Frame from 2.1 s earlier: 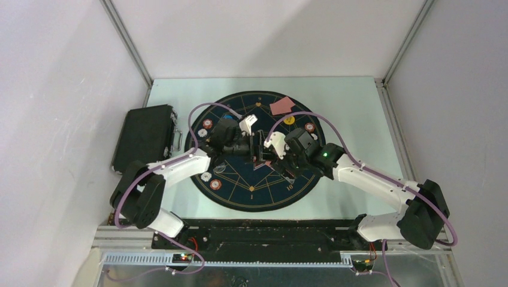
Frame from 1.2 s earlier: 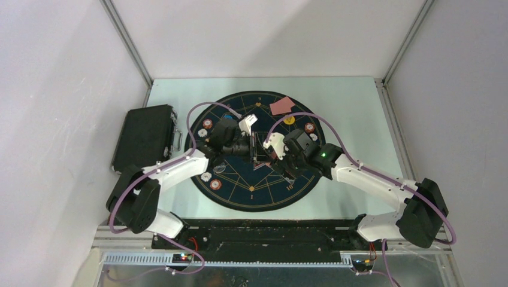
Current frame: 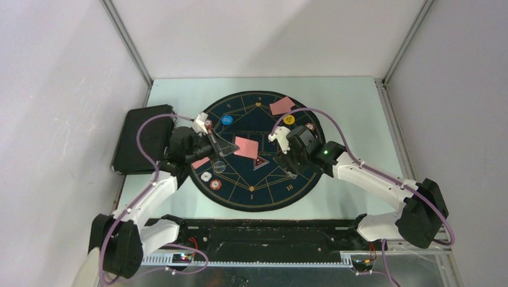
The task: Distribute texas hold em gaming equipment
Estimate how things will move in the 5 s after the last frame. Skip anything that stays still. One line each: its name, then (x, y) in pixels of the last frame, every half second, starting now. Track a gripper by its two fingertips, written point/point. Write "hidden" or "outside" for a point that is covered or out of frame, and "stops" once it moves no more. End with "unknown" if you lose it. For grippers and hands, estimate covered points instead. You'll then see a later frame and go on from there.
red-backed playing card: (247, 147) (204, 155) (199, 156) (202, 155) (205, 152) (205, 152) hidden hidden hidden hidden hidden
robot's left gripper: (238, 147)/(238, 147) (198, 154)/(198, 154) (190, 158)/(190, 158) (184, 164)/(192, 154) (192, 155)/(207, 143) (248, 155)/(260, 154) (266, 158)/(277, 158) (270, 158)/(280, 159) (268, 162)/(280, 162) stops
robot's right gripper: (287, 169)/(297, 157) (289, 167)/(300, 155) (290, 165)/(301, 154) (291, 165)/(302, 154) (289, 166)/(300, 155) (283, 174)/(292, 160) (282, 176)/(291, 162) (286, 177)/(295, 163) (283, 177)/(291, 163) stops

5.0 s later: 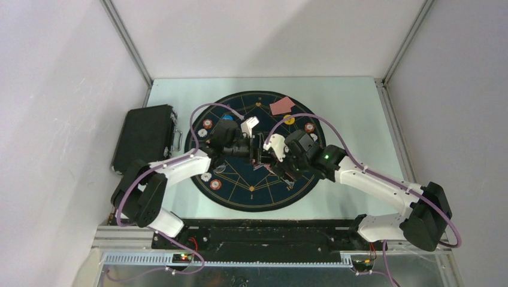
red-backed playing card: (272, 159) (270, 158) (258, 147) (234, 117) (228, 90) (228, 99) stops
robot's left gripper: (268, 162)/(277, 161) (269, 160)/(273, 160) (261, 152)/(261, 152) (227, 113)/(227, 113) (225, 90)/(225, 90) (222, 101)/(225, 97) (210, 110)/(222, 95) (251, 141)/(262, 134) (273, 153)/(280, 150) (273, 166)/(282, 163) (276, 169)/(284, 167)
robot's right gripper: (280, 178)/(288, 164) (281, 178)/(289, 164) (282, 175)/(291, 162) (286, 171)/(296, 158) (287, 169)/(297, 157) (288, 168)/(298, 156) (288, 168)/(298, 156) (285, 172)/(294, 159) (283, 176)/(292, 162) stops

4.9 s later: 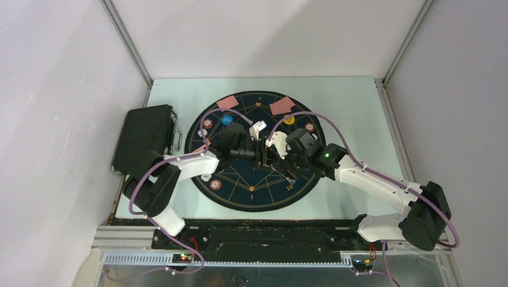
red-backed playing card: hidden hidden (273, 156) (261, 148) (238, 109) (226, 94) (227, 102) stops
robot's left gripper: (277, 168)/(285, 166) (274, 165)/(280, 163) (272, 161)/(273, 161) (256, 150)/(256, 150) (232, 107)/(232, 107) (223, 93)/(223, 93) (220, 104)/(222, 101) (209, 110)/(222, 95) (238, 142)/(251, 135) (263, 157)/(271, 154) (270, 165)/(280, 162)
robot's right gripper: (283, 176)/(291, 163) (283, 177)/(291, 163) (283, 177)/(291, 163) (284, 175)/(292, 162) (288, 167)/(299, 155) (290, 163)/(301, 152) (290, 162)/(302, 151) (289, 163)/(301, 152) (286, 168)/(296, 156) (283, 177)/(291, 164) (282, 179)/(291, 165)

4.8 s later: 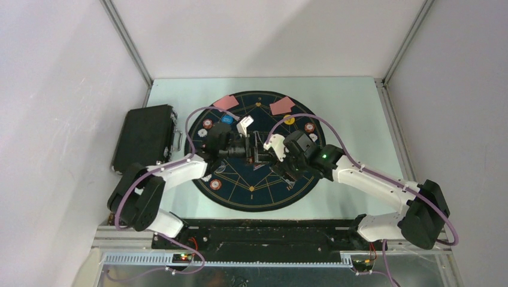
red-backed card deck: hidden hidden hidden (279, 163) (279, 163) hidden hidden (300, 155) (298, 153) stops
red-backed number card: hidden hidden hidden (273, 159) (268, 157) (248, 122) (230, 111) (223, 125) (222, 135) (223, 142) (224, 143)
robot's left gripper: (268, 162)/(277, 159) (273, 169)/(283, 166) (274, 165)/(279, 164) (271, 161)/(274, 161) (265, 158)/(265, 158) (243, 138)/(243, 138) (222, 89)/(222, 89) (216, 127)/(216, 127) (219, 142)/(219, 142) (220, 147)/(220, 147) (221, 148)/(221, 148)
robot's right gripper: (283, 178)/(291, 165) (282, 179)/(290, 165) (282, 179)/(290, 165) (282, 178)/(291, 164) (282, 176)/(291, 163) (286, 172)/(296, 160) (289, 166)/(300, 154) (291, 158)/(303, 147) (291, 157)/(303, 146) (288, 154)/(300, 144) (287, 155)/(299, 144)

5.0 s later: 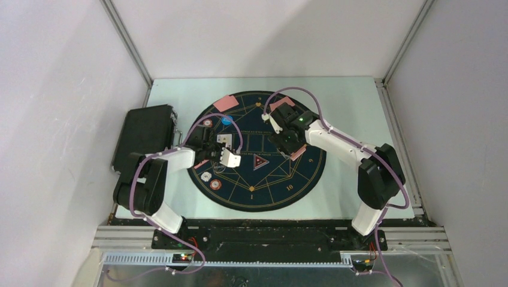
red-backed card deck: (295, 151) (294, 151) (293, 152) (291, 161) (285, 166) (279, 167) stops
robot's left gripper: (221, 148)/(221, 149) (221, 146)/(219, 155) (218, 123)/(219, 145) (182, 69)/(207, 75) (232, 136)/(244, 130) (260, 161)/(269, 160) (269, 168)/(277, 168) (272, 171)/(281, 170) (269, 168)/(278, 168) (265, 165)/(274, 167) (266, 163)/(270, 163)
robot's right gripper: (288, 155)/(299, 145) (286, 155)/(298, 144) (285, 155)/(296, 144) (290, 162)/(301, 150) (285, 173)/(295, 161) (279, 178)/(288, 165) stops

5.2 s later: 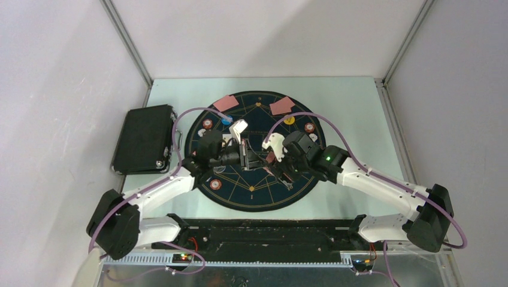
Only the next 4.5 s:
red-backed card deck: (278, 166) (278, 165) (281, 163) hidden (306, 155) (305, 152) (304, 152) (302, 153) (295, 157) hidden
red-backed court card: (271, 162) (262, 157) (248, 131) (248, 111) (243, 136) (241, 142) stops
robot's left gripper: (267, 163)/(267, 163) (255, 157)/(255, 157) (234, 133)/(234, 133) (240, 117)/(240, 117) (240, 138)/(240, 138) (237, 147)/(237, 147) (237, 145)/(235, 152) (238, 133)/(235, 154) (187, 76)/(214, 89) (220, 141)/(233, 136)
robot's right gripper: (278, 179)/(287, 165) (276, 176)/(285, 163) (282, 171)/(292, 159) (293, 161)/(306, 152) (298, 156)/(312, 149) (296, 154)/(311, 147) (296, 154)/(311, 147) (296, 154)/(310, 147) (289, 158)/(302, 149) (282, 172)/(293, 160)

